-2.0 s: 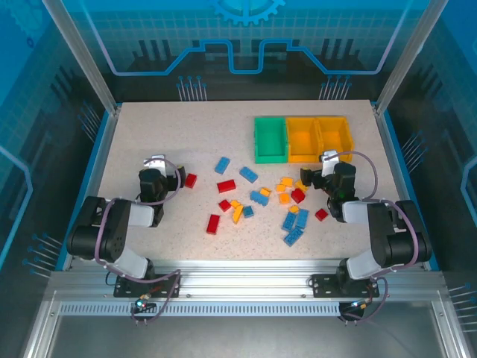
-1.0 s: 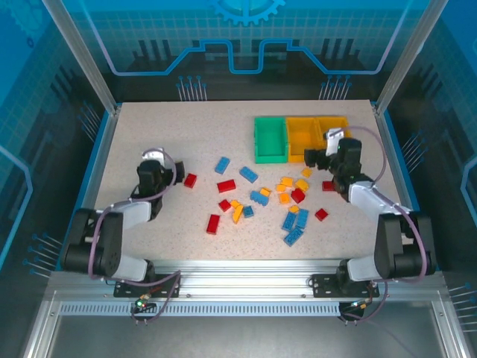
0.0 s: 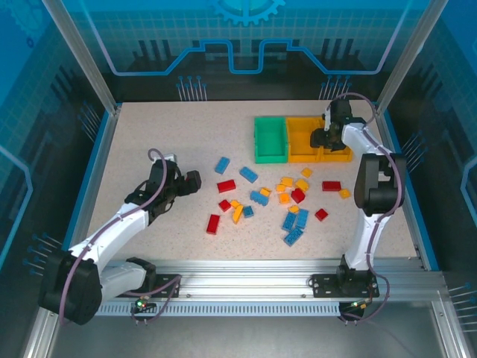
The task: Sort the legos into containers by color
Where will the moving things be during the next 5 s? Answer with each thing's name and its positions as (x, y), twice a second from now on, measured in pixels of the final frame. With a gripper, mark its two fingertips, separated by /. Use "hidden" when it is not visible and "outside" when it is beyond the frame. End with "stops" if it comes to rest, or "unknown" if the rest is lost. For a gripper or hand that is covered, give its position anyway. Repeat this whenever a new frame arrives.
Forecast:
green and yellow three-bin container: (303, 139) (290, 141) (270, 146) (266, 147) stops
robot's left gripper: (169, 182)/(194, 177) (167, 189)/(192, 183) (171, 185)/(196, 181) (173, 180)/(195, 176) (182, 185)/(202, 182) (186, 185)/(201, 183) (189, 185)/(198, 183) (196, 177)/(204, 176) (227, 137)/(234, 136) (231, 150)/(242, 150) (227, 152)/(243, 151)
robot's right gripper: (314, 143)/(329, 144) (301, 147)/(307, 147) (283, 149)/(289, 149) (279, 152)/(286, 153) (275, 152)/(287, 153) (284, 148)/(300, 151) (299, 161)/(315, 165) (303, 170)/(319, 173) (312, 184)/(330, 189) (317, 184)/(340, 189) (317, 183)/(339, 186)

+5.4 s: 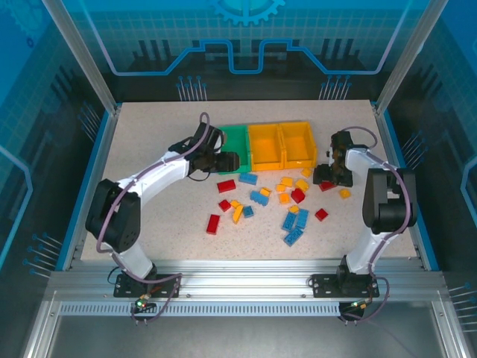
long red brick: (328, 184) (327, 184) (304, 164) (257, 150) (238, 149) (236, 153) (238, 158) stops
robot's left gripper: (219, 165)/(236, 164) (216, 171)/(233, 170) (210, 176)/(229, 175) (198, 189)/(221, 186) (189, 192)/(212, 187) (193, 193)/(217, 190) (190, 199)/(214, 195) (190, 198)/(214, 195) (190, 198)/(214, 195) (190, 198)/(214, 195) (190, 202)/(214, 199)
robot's right gripper: (319, 182)/(339, 184) (319, 183)/(335, 185) (303, 160)/(318, 163) (243, 143)/(257, 144) (230, 144)/(245, 145) (231, 152)/(254, 151) (280, 213)/(305, 220) (284, 238)/(306, 247) (282, 234)/(302, 242) (291, 238)/(299, 240) (283, 188)/(291, 191)

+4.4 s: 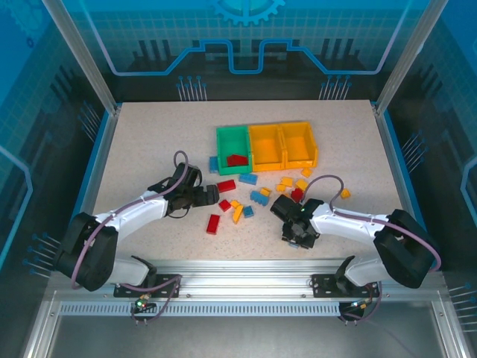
long blue brick: (296, 239) hidden hidden (266, 150) (263, 154) stops
long red brick: (213, 224) (213, 224) (213, 224) (213, 224) (212, 224) (217, 197) (226, 161) (230, 149) (232, 146) (230, 146) (228, 147)
robot's left gripper: (190, 198)/(214, 195) (190, 200)/(214, 197) (190, 209)/(215, 207) (198, 217)/(222, 217) (206, 220)/(221, 221) (213, 206)/(222, 207) (226, 143)/(235, 143) (227, 146)/(236, 146) (226, 141)/(238, 142) (218, 151)/(237, 151) (207, 168)/(226, 168)
robot's right gripper: (290, 238)/(300, 241) (284, 205)/(292, 208) (267, 153)/(275, 154) (261, 146)/(270, 147) (260, 147)/(280, 150) (278, 182)/(300, 184) (287, 220)/(306, 223) (291, 221)/(309, 224) (281, 223)/(300, 228) (280, 221)/(292, 225) (271, 207)/(278, 208)

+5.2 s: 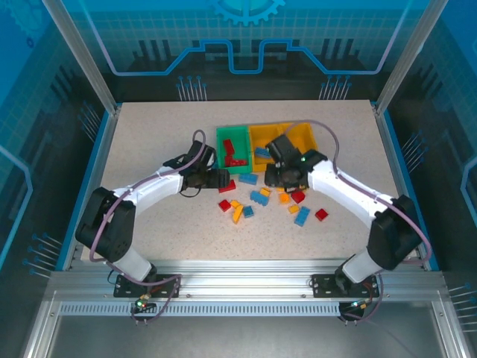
green and yellow three-bin container: (267, 148) (267, 148) (277, 146) (277, 147) (275, 147) (271, 148) (258, 151) stops
short red brick: (229, 161) (229, 161) (240, 161) (240, 162) (238, 162) (233, 161) (220, 160) (220, 160) (220, 160) hidden (220, 160)
long red brick: (238, 163) (238, 163) (250, 162) (251, 163) (248, 163) (243, 163) (229, 163) (229, 163) (229, 163) hidden (229, 163)
long blue brick: (262, 153) (262, 153) (274, 152) (274, 152) (271, 152) (266, 153) (254, 155) stops
long red brick: (228, 147) (228, 147) (239, 148) (240, 148) (237, 148) (233, 147) (223, 147) (223, 147) hidden (223, 147) (223, 147)
long blue brick: hidden (269, 147) (278, 146) (277, 148) (276, 150) (271, 150) (260, 152) stops
long blue brick: (214, 165) (214, 165) (214, 165) (214, 165) (213, 164) hidden hidden hidden (248, 159) stops
robot's left gripper: (204, 180)/(224, 180) (198, 180)/(219, 178) (199, 167)/(220, 165) (206, 166)/(221, 164) (208, 166)/(215, 165) (207, 145)/(214, 144) (242, 135)/(250, 135) (244, 146)/(255, 146) (232, 153)/(256, 153) (212, 170)/(237, 170) (206, 177)/(230, 178)
robot's right gripper: (271, 180)/(277, 180) (266, 148)/(272, 149) (272, 145)/(282, 147) (266, 146)/(284, 149) (281, 144)/(300, 147) (280, 154)/(293, 156) (259, 164)/(277, 165) (300, 163)/(324, 169) (329, 190)/(352, 202) (332, 194)/(351, 205) (339, 194)/(350, 200)

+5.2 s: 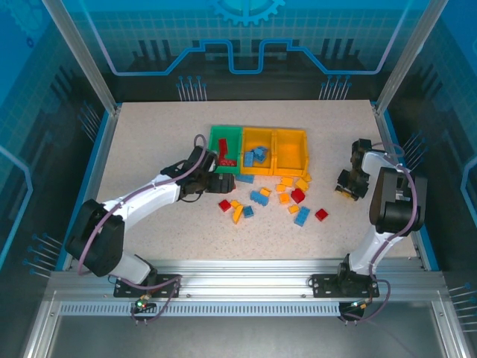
small rounded yellow brick: (347, 193) hidden hidden (288, 166) stops
small square red brick: (224, 205) (224, 205) (224, 205) (224, 205) (223, 206) (221, 207) (222, 207) (223, 192) (222, 167) (223, 150) (230, 151)
robot's left gripper: (204, 181)/(229, 183) (202, 185)/(226, 185) (202, 198)/(226, 196) (204, 207)/(229, 202) (207, 209)/(228, 202) (213, 206)/(226, 202) (214, 207)/(231, 201) (218, 206)/(226, 204) (220, 184)/(228, 182) (219, 140)/(227, 139) (212, 151)/(233, 146)
robot's right gripper: (341, 193)/(348, 197) (320, 170)/(328, 172) (295, 151)/(302, 152) (286, 156)/(300, 157) (286, 159)/(304, 160) (303, 183)/(322, 186) (311, 188)/(331, 192) (318, 193)/(337, 199) (315, 205)/(334, 212) (313, 211)/(329, 217) (316, 214)/(324, 218)

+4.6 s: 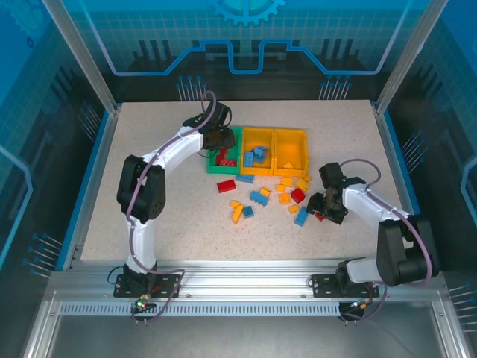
small square red brick: (321, 215) (322, 213) hidden hidden hidden hidden hidden hidden (229, 157) stops
long red brick: (227, 186) (227, 186) (227, 186) (227, 186) (227, 186) (227, 186) hidden hidden (226, 150) hidden (224, 152)
robot's left gripper: (219, 144)/(229, 142) (208, 153)/(231, 147) (193, 176)/(218, 170) (195, 190)/(219, 185) (208, 192)/(232, 187) (213, 190)/(237, 186) (220, 186)/(233, 184) (216, 175)/(230, 173) (212, 145)/(226, 142) (210, 151)/(231, 147) (202, 160)/(227, 156)
robot's right gripper: (312, 211)/(329, 218) (317, 213)/(324, 216) (281, 169)/(288, 170) (231, 141)/(237, 142) (228, 145)/(241, 147) (235, 146)/(252, 148) (254, 149)/(274, 151) (286, 172)/(305, 174) (291, 194)/(308, 191) (291, 199)/(304, 195) (294, 196)/(300, 194)

